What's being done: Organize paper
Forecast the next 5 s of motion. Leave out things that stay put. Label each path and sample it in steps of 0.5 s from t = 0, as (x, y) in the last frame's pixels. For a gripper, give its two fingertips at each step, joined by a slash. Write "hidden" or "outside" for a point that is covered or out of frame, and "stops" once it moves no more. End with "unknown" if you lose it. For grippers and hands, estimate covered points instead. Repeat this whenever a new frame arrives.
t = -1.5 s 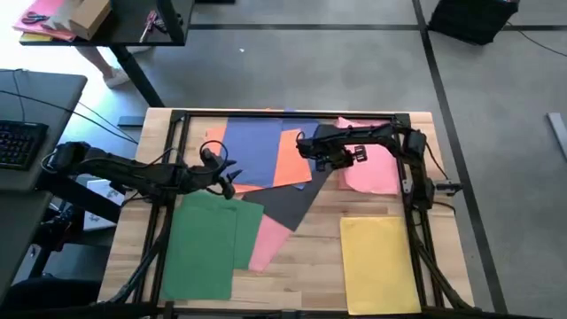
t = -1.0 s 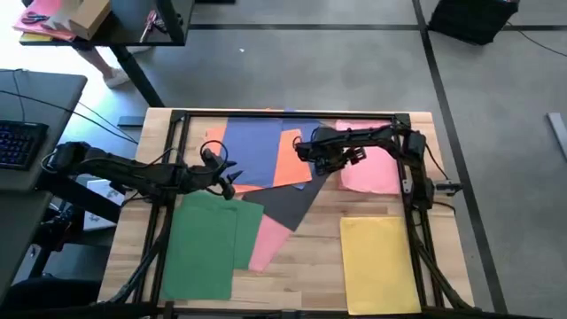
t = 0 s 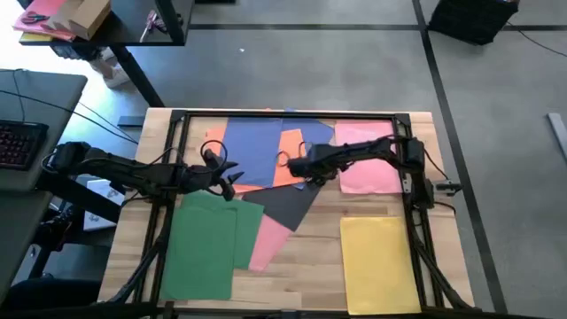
pink paper sheet: (268, 220) (268, 220) (268, 220) (268, 220) (268, 218) (268, 218) (286, 221) (305, 217) (325, 205) (346, 192) (349, 182)
left gripper: (245, 172)/(238, 163) (244, 182)/(241, 175) (243, 193)/(243, 187) (243, 203)/(245, 198) stops
right gripper: (314, 183)/(308, 178) (299, 197)/(294, 192) (283, 211)/(279, 206) (268, 225)/(265, 221) (262, 222)/(256, 218) (263, 219)/(260, 216) (279, 221)/(276, 218) (294, 221)/(290, 219) (306, 218)/(302, 216) (318, 215)/(315, 213) (344, 195)/(340, 193)

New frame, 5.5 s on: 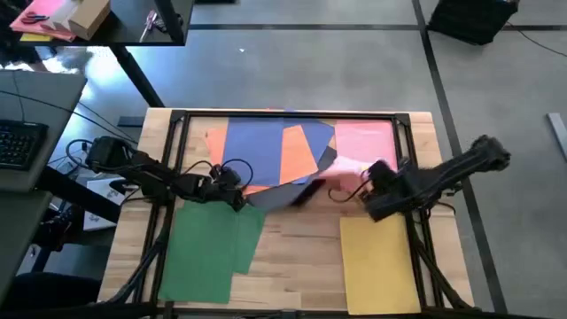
pink paper sheet: (359, 173) (374, 163) (332, 231) (331, 232) (330, 232) (330, 232) (330, 233) (329, 234) (339, 229) (357, 217) (361, 212)
left gripper: (245, 205)/(247, 200) (245, 205)/(247, 200) (250, 200)/(253, 185) (271, 208)/(269, 197) (287, 224)/(285, 217) (291, 232)/(291, 228) (291, 233)/(291, 228) (291, 233)/(291, 229) (291, 232)/(291, 228) stops
right gripper: (371, 172)/(368, 170) (399, 154)/(397, 152) (374, 173)/(370, 163) (368, 206)/(363, 198) (369, 216)/(364, 208) (372, 213)/(367, 206) (371, 213)/(366, 206) (369, 212)/(365, 207) (369, 202)/(367, 199) (369, 186)/(367, 184) (360, 180)/(358, 177)

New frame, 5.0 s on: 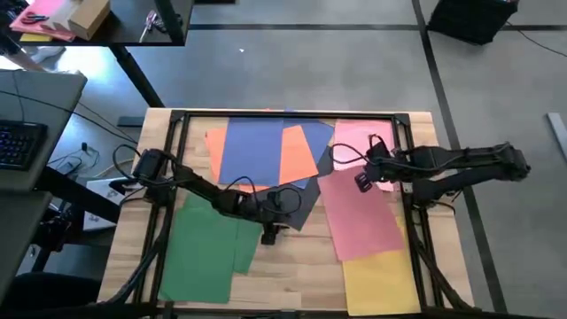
pink paper sheet: (361, 212) (336, 238) (325, 249) (324, 249) (328, 248) (329, 248) (328, 248) (327, 247) (325, 224) (322, 225) (327, 227)
left gripper: (291, 228)/(291, 224) (291, 227)/(291, 224) (290, 228)/(290, 226) (288, 247)/(287, 245) (291, 247)/(291, 245) (292, 247)/(291, 245) (292, 246)/(291, 244) (291, 245)/(291, 243) (293, 219)/(292, 217) (286, 220)/(285, 218) (295, 239)/(294, 237)
right gripper: (360, 180)/(358, 177) (360, 184)/(357, 178) (349, 206)/(345, 199) (334, 218)/(331, 210) (339, 218)/(336, 211) (341, 220)/(338, 214) (338, 219)/(336, 214) (335, 217)/(334, 214) (339, 195)/(338, 192) (351, 192)/(347, 185) (349, 205)/(345, 199)

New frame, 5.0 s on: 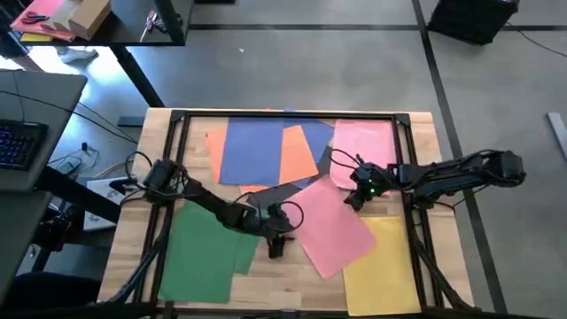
pink paper sheet: (327, 227) (327, 227) (327, 226) (329, 206) (350, 171) (361, 156) (360, 156) (361, 157) (361, 157) (361, 157) (365, 155)
left gripper: (295, 239)/(294, 237) (296, 239)/(295, 237) (295, 239)/(294, 237) (296, 219)/(295, 217) (288, 190)/(287, 187) (281, 180)/(280, 178) (279, 183)/(278, 182) (278, 186)/(277, 184) (277, 185)/(277, 184) (277, 184)/(276, 183) (271, 181)/(270, 179)
right gripper: (349, 205)/(345, 199) (346, 209)/(341, 205) (341, 209)/(338, 206) (338, 188)/(336, 185) (352, 155)/(350, 153) (363, 144)/(361, 142) (365, 147)/(363, 142) (369, 144)/(366, 137) (342, 168)/(339, 161) (327, 183)/(325, 176) (334, 186)/(332, 179)

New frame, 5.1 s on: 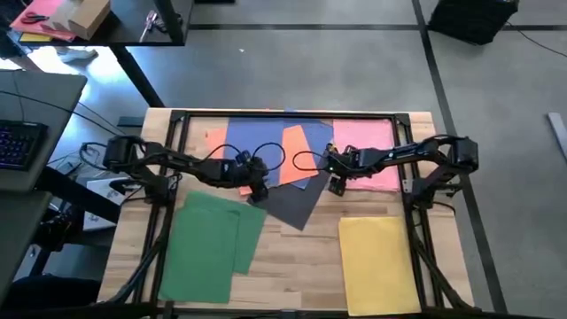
left gripper: (269, 180)/(268, 178) (263, 180)/(262, 177) (252, 175)/(252, 174) (240, 179)/(239, 177) (233, 180)/(232, 177) (235, 179)/(234, 176) (235, 179)/(234, 176) (236, 179)/(235, 176) (238, 175)/(236, 170) (243, 169)/(237, 160) (247, 195)/(245, 185)
right gripper: (335, 186)/(333, 180) (333, 181)/(331, 175) (317, 194)/(315, 186) (293, 194)/(292, 182) (289, 191)/(287, 177) (288, 191)/(284, 178) (286, 191)/(282, 179) (284, 191)/(280, 180) (280, 191)/(276, 182) (274, 190)/(272, 184) (274, 187)/(272, 183)

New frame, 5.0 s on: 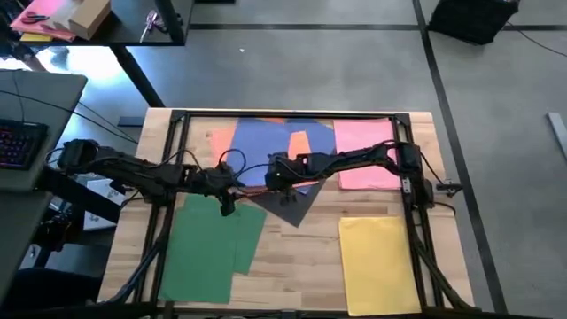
blue paper sheet: (258, 154) (279, 189) (297, 229) (301, 242) (300, 244) (297, 248) (297, 253) stops
green paper sheet: (218, 233) (218, 233) (218, 233) (218, 233) (218, 233) (218, 233) (218, 233) (217, 234) (208, 245) (206, 248) (204, 254)
left gripper: (247, 196)/(245, 185) (247, 200)/(245, 190) (255, 210)/(254, 200) (261, 222)/(260, 211) (257, 225)/(256, 214) (253, 227)/(251, 216) (249, 223)/(247, 212) (219, 236)/(218, 226) (203, 243)/(202, 234) (201, 240)/(201, 232) (208, 225)/(209, 217)
right gripper: (274, 187)/(272, 183) (290, 219)/(288, 215) (303, 258)/(299, 256) (312, 263)/(304, 263) (299, 251)/(289, 248) (291, 254)/(281, 248) (284, 258)/(274, 252) (260, 228)/(258, 218) (245, 250)/(243, 239) (248, 238)/(247, 227) (247, 255)/(246, 244)

